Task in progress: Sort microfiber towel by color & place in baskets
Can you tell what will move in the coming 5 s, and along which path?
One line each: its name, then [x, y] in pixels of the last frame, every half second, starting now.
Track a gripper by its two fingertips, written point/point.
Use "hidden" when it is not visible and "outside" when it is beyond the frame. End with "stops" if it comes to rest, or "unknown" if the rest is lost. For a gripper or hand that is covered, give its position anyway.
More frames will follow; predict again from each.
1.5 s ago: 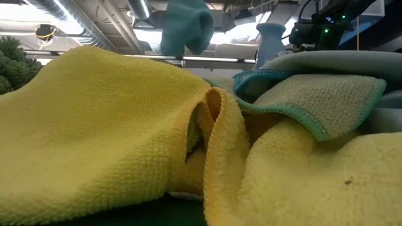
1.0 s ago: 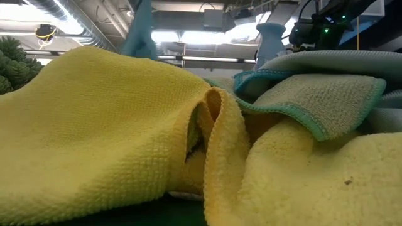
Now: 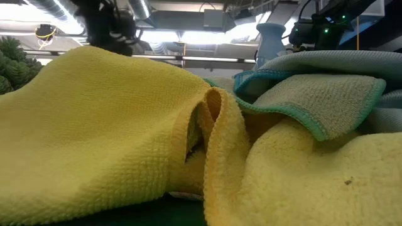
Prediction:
robot's left gripper: [112, 90]/[112, 90] [101, 100]/[101, 100] [105, 99]/[108, 100] [105, 98]/[109, 100] [115, 78]/[119, 77] [156, 50]/[159, 46] [186, 34]/[188, 28] [216, 45]/[218, 40] [224, 86]/[227, 83] [234, 105]/[237, 103] [236, 124]/[238, 123]
robot's right gripper: [306, 98]/[308, 96] [304, 97]/[306, 94] [299, 85]/[302, 83] [275, 46]/[275, 53] stops

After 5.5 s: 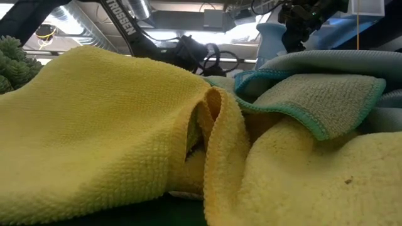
yellow microfiber towel: hidden [217, 60] [187, 40] [134, 28] [76, 48] [69, 59] [68, 62] [56, 64] hidden hidden hidden
robot's left gripper: [239, 117]/[239, 117] [230, 57]/[230, 57] outside outside [87, 34]/[87, 34] [82, 44]/[82, 44] [103, 39]/[103, 39] [72, 51]/[72, 51] [71, 50]/[72, 48] [85, 48]/[87, 43] [133, 41]/[136, 35]

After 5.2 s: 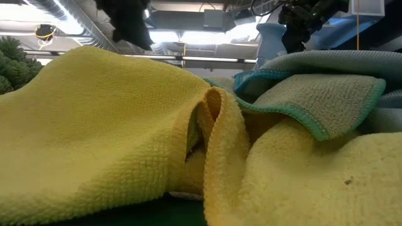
pink microfiber towel: hidden hidden hidden hidden hidden hidden hidden hidden [230, 71] [225, 70] [234, 60]
robot's left gripper: [151, 49]/[153, 44] [188, 62]/[191, 57] [208, 95]/[212, 92] [216, 118]/[220, 116] [222, 128]/[227, 126] [225, 130]/[229, 129] [228, 87]/[228, 87] [229, 48]/[229, 48] [234, 36]/[234, 36] [235, 35]/[235, 35] [231, 32]/[232, 30]
robot's right gripper: [275, 46]/[276, 53] [275, 46]/[276, 53] [275, 46]/[276, 53] [275, 46]/[276, 53] [275, 46]/[276, 53] [275, 46]/[276, 53] [275, 49]/[274, 58] [251, 43]/[250, 48] [228, 46]/[228, 50] [223, 49]/[223, 51] [231, 35]/[231, 35]

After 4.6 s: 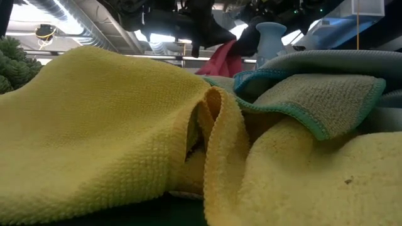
pink microfiber towel: [224, 70] [237, 58] [275, 29] [324, 24] [351, 25] [371, 27] [389, 29] [395, 21] [397, 30] [390, 33] hidden
robot's left gripper: [234, 36]/[234, 36] [230, 31]/[232, 28] [229, 32]/[231, 28] [228, 37]/[230, 33] stops
robot's right gripper: [223, 49]/[223, 51] [235, 30]/[235, 30] outside outside outside outside outside outside outside outside outside

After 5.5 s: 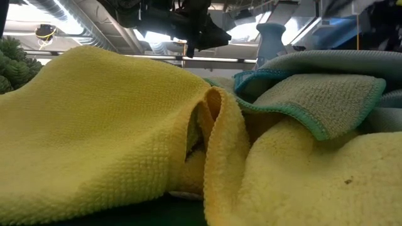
robot's left gripper: [228, 40]/[230, 36] [228, 40]/[230, 36] [228, 40]/[230, 36] [227, 38]/[229, 34] [226, 28]/[227, 23] [207, 48]/[207, 43] [180, 78]/[179, 74] [160, 95]/[159, 92] [158, 114]/[157, 113] [158, 104]/[158, 104] [179, 37]/[179, 37]

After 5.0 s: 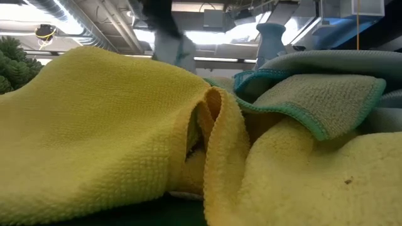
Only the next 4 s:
pale blue microfiber towel: [175, 64] [185, 41] [148, 42] [112, 51] [96, 51] [97, 51] hidden hidden hidden
robot's left gripper: [179, 37]/[179, 37] outside [150, 11]/[150, 11] [118, 30]/[118, 30] [107, 33]/[107, 33] [117, 43]/[117, 43] [118, 92]/[118, 92] [109, 105]/[111, 105] [110, 105]/[115, 105]

